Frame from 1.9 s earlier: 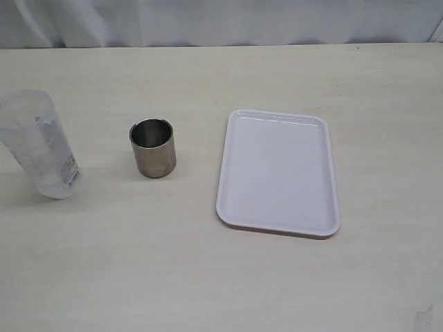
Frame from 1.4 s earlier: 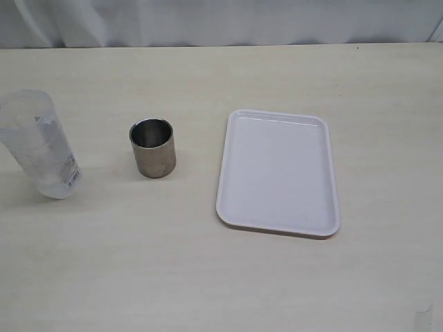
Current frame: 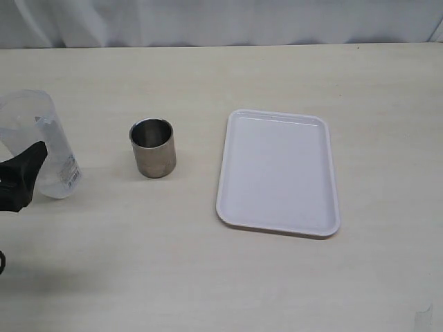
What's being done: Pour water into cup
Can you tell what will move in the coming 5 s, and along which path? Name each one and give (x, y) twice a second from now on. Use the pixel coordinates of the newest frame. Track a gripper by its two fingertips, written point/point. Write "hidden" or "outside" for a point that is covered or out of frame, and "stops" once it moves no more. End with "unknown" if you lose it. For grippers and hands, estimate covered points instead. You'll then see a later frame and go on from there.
clear plastic measuring cup: (40, 143) (40, 143) (40, 143) (40, 143) (41, 143) (46, 143) (49, 142) (49, 142) (49, 142) (49, 142) (53, 141)
robot's left gripper: outside/(42, 145) outside/(61, 152) (13, 133)/(75, 145) (24, 143)/(83, 156) (26, 132)/(84, 145) (48, 136)/(86, 148) (53, 137)/(90, 150) stops
robot's right gripper: outside outside outside outside outside (405, 122)/outside (257, 128)/(287, 87) (185, 155)/(207, 116) (155, 156)/(177, 120) (136, 162)/(157, 126) (129, 159)/(145, 130)

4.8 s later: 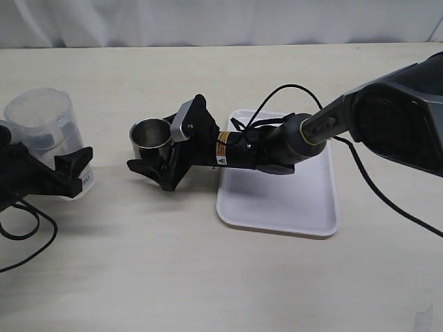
clear plastic measuring cup: (49, 142) (58, 140) (71, 94) (86, 73) (99, 77) (105, 85) (107, 89) (108, 90) (108, 89) (108, 85) (107, 80)
steel cup: (153, 147) (152, 148) (152, 148) (152, 148) (152, 148) (152, 148) (150, 153) (148, 157) stops
robot's left gripper: (54, 137)/(91, 150) (64, 133)/(99, 148) (71, 80)/(106, 99) (84, 60)/(113, 91) (97, 60)/(119, 98) (100, 58)/(115, 99) (103, 56)/(112, 97) (104, 53)/(112, 94) (106, 54)/(110, 93) (108, 48)/(111, 87) (109, 43)/(112, 81)
robot's right gripper: (127, 163)/(147, 127) (128, 160)/(144, 131) (127, 160)/(144, 131) (127, 160)/(144, 131) (127, 160)/(144, 131) (127, 160)/(144, 131) (125, 166)/(140, 137) (124, 173)/(137, 142) stops

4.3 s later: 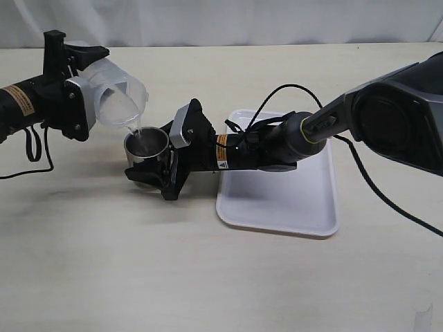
clear plastic measuring cup: (108, 86) (107, 82) (107, 78) (106, 74) (108, 74) (110, 73) (94, 61) (73, 53) (87, 65) (101, 61) (114, 57)
steel cup: (148, 157) (148, 157) (148, 157) (148, 157) (148, 157) (148, 157) (149, 154) (166, 126) (201, 90) (229, 90) (257, 90)
robot's left gripper: (107, 50)/(111, 89) (109, 43)/(112, 82) (108, 38)/(111, 76) (109, 36)/(110, 73) (111, 37)/(111, 73) (113, 37)/(115, 73) (84, 20)/(117, 55) (84, 67)/(116, 71) (96, 64)/(127, 72) (107, 52)/(137, 63) (116, 54)/(145, 63)
robot's right gripper: (124, 173)/(137, 142) (124, 173)/(137, 142) (124, 173)/(137, 142) (124, 173)/(137, 142) (124, 173)/(137, 142) (124, 173)/(137, 142) (124, 172)/(137, 141) (129, 132)/(145, 99) (194, 98)/(212, 72) (230, 97)/(249, 75) (229, 97)/(249, 75)

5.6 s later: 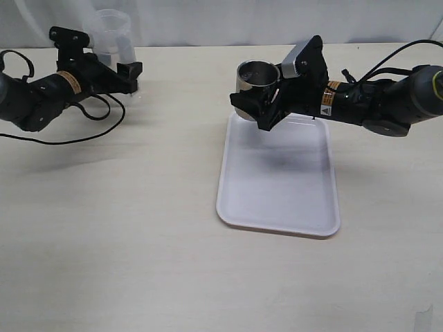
steel cup: (257, 90) (257, 90) (257, 90) (259, 103) (261, 103) (262, 103) (262, 103) (262, 103) (268, 111) (277, 122) (284, 130)
robot's left gripper: (113, 57)/(143, 66) (108, 61)/(148, 75) (74, 64)/(117, 76) (56, 53)/(105, 69) outside/(46, 49) outside outside outside stops
robot's right gripper: (230, 97)/(249, 74) (229, 97)/(249, 74) (229, 97)/(249, 74) (230, 111)/(249, 86) (234, 111)/(252, 87) (234, 110)/(252, 86) (234, 110)/(252, 86) (233, 110)/(252, 86) (236, 114)/(254, 89) (258, 122)/(278, 99) (258, 134)/(277, 112)

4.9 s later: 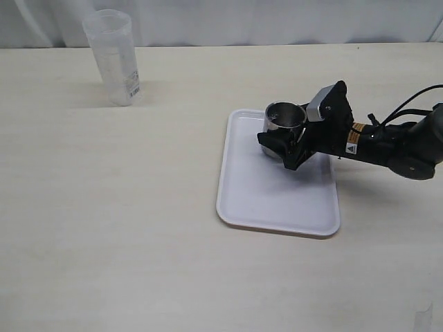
robot's right gripper: (257, 135)/(276, 113) (256, 134)/(278, 109) (256, 125)/(281, 97) (266, 63)/(292, 39) outside outside outside stops

